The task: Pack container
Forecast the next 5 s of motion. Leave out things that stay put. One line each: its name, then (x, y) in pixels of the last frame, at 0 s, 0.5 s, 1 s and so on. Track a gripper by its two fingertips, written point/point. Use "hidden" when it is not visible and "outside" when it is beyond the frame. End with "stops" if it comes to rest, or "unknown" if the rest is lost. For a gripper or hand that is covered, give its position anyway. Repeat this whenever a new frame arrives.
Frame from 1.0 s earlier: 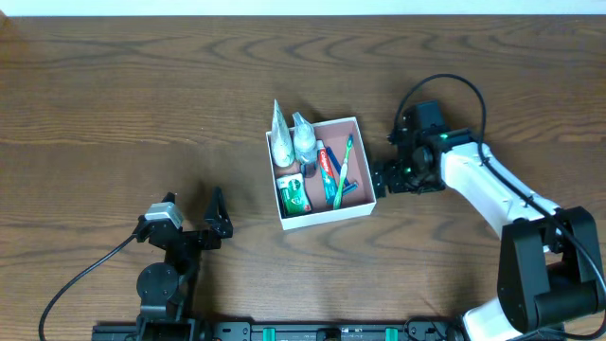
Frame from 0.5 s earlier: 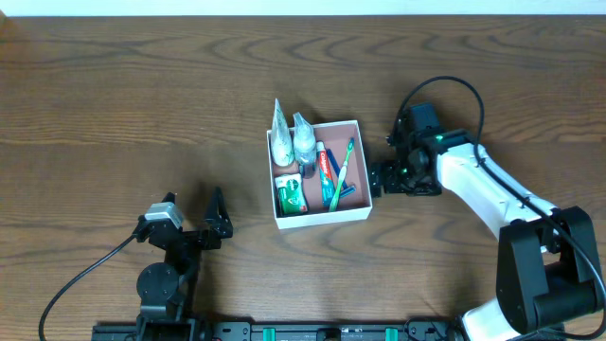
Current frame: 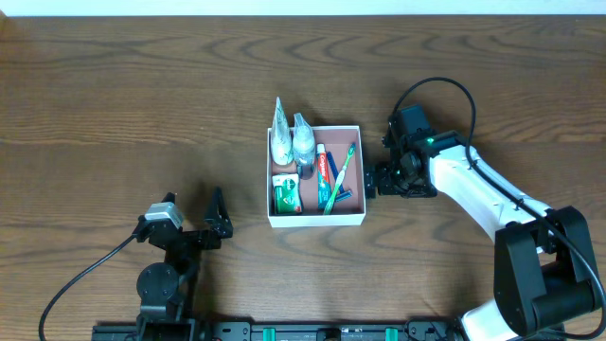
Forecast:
robot's right gripper: (366, 190)/(408, 190) (386, 150)/(435, 149) (439, 135)/(503, 134) (528, 166)/outside (517, 158)/(581, 171) (460, 173)/(513, 176) (441, 186)/(489, 188) (452, 187)/(501, 192) stops

